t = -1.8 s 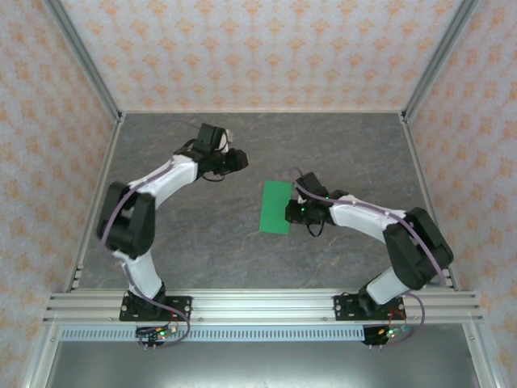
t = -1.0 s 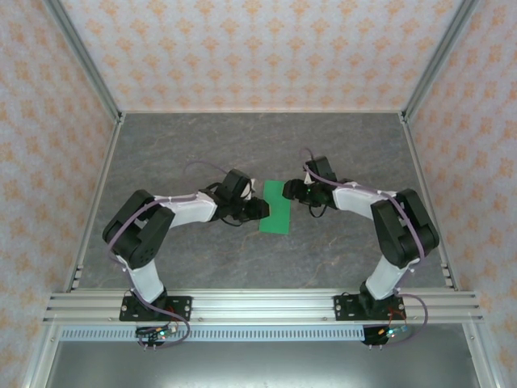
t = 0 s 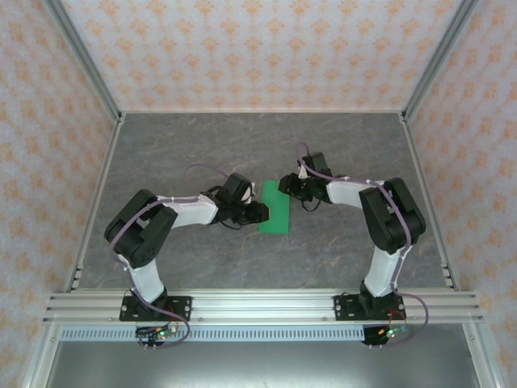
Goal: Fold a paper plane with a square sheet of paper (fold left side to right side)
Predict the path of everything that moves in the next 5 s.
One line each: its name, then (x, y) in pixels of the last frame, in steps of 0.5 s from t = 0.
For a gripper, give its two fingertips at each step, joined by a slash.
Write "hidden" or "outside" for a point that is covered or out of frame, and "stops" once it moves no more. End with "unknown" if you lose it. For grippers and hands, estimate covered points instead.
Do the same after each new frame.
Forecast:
robot's left gripper: (260, 219)/(268, 217) (261, 219)/(276, 226) (270, 223)/(285, 236) (275, 223)/(287, 235) (280, 228)/(280, 228) (279, 229)/(280, 229) (276, 223)/(276, 224) (271, 222)/(272, 223) (267, 218)/(267, 218) (261, 216)/(262, 216) (260, 215)/(261, 215)
robot's right gripper: (280, 188)/(288, 191) (283, 189)/(284, 189) (284, 191)/(284, 192) (284, 191)/(284, 191) (282, 189)/(285, 190) (292, 159)/(309, 167) (306, 208)/(308, 209) (288, 227)/(289, 228) stops

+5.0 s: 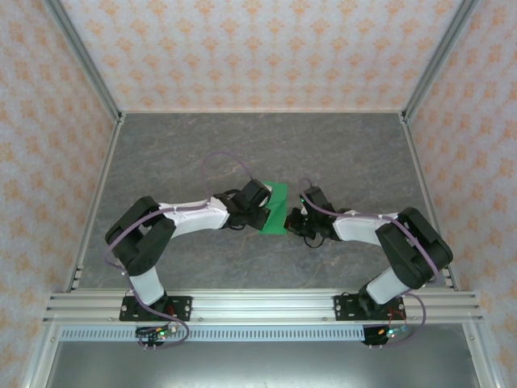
robot's right gripper: (286, 226)/(287, 226) (286, 226)/(287, 226) (286, 226)/(287, 226) (286, 226)/(287, 226) (286, 226)/(287, 226) (286, 226)/(287, 226) (286, 226)/(287, 226) (286, 225)/(288, 226) (278, 210)/(278, 210) (269, 205)/(270, 205) (272, 210)/(273, 211)

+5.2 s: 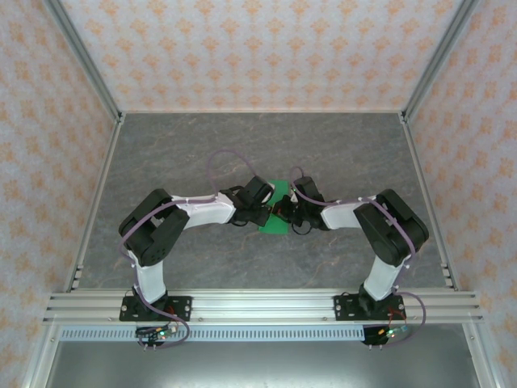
robot's left gripper: (262, 213)/(263, 214) (256, 206)/(265, 209) (266, 223)/(273, 226) (264, 226)/(270, 228) (261, 230)/(264, 231) (254, 230)/(256, 230) (264, 226)/(266, 227) stops

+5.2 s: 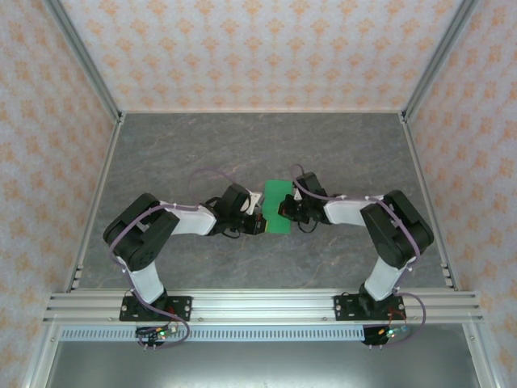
green paper: (277, 206) (277, 206) (278, 205) (279, 204) (279, 203) (279, 200) (274, 178) (265, 153) (263, 156) (260, 171) (253, 189)
robot's left gripper: (264, 227)/(265, 227) (264, 228)/(264, 228) (255, 234)/(256, 234) (246, 210)/(259, 211) (257, 204)/(269, 204) (244, 202)/(257, 202) (229, 186)/(248, 187) (247, 177)/(253, 182) (252, 177)/(253, 177) (248, 194)/(248, 194) (241, 207)/(241, 208)
robot's right gripper: (280, 212)/(281, 212) (289, 206)/(289, 207) (288, 205)/(289, 205) (291, 189)/(305, 195) (285, 200)/(297, 207) (273, 202)/(277, 204) (280, 167)/(281, 168) (260, 159)/(260, 159) (263, 156)/(264, 156) (311, 163)/(333, 166) (350, 178)/(384, 186)

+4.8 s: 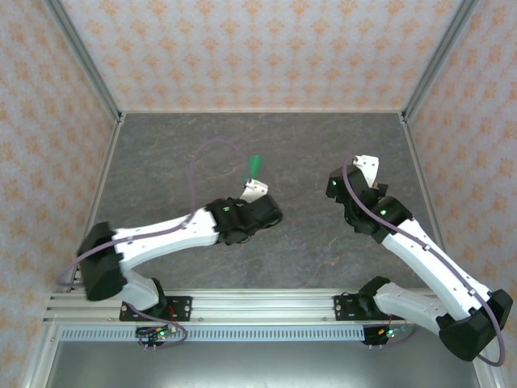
green paper: (252, 184) (254, 196) (257, 209) stops
robot's left gripper: (242, 205)/(243, 206) (246, 214)/(247, 214) (257, 226)/(262, 230) (266, 216)/(277, 220) (231, 196)/(251, 195) (236, 207)/(252, 203) (249, 206)/(256, 203) (251, 204)/(254, 203) (251, 205)/(254, 204) (247, 205)/(256, 202) (233, 194)/(241, 192)
robot's right gripper: (340, 179)/(372, 185) (357, 180)/(392, 189) (362, 184)/(398, 193) (359, 185)/(395, 194) (315, 189)/(342, 193) (279, 199)/(303, 199) (275, 220)/(299, 215) (242, 249)/(261, 229) (243, 234)/(254, 221) (251, 230)/(251, 229) (249, 231)/(250, 231)

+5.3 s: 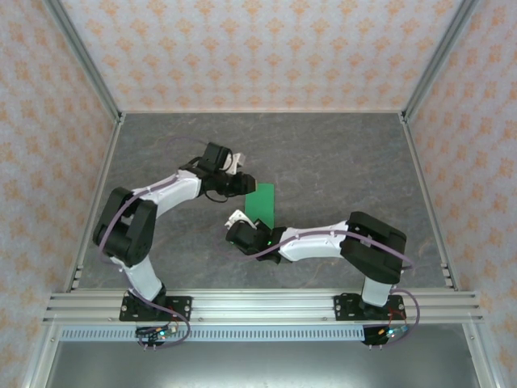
robot's left gripper: (249, 190)/(256, 189) (260, 200)/(266, 199) (260, 200)/(265, 200) (260, 200)/(265, 200) (260, 200)/(265, 200) (260, 200)/(265, 200) (260, 200)/(265, 200) (260, 200)/(265, 200) (260, 200)/(265, 200) (260, 200)/(266, 200) (246, 184)/(253, 183)
robot's right gripper: (249, 231)/(250, 231) (249, 232)/(249, 232) (257, 223)/(258, 223) (266, 216)/(267, 216) (269, 218)/(270, 218) stops

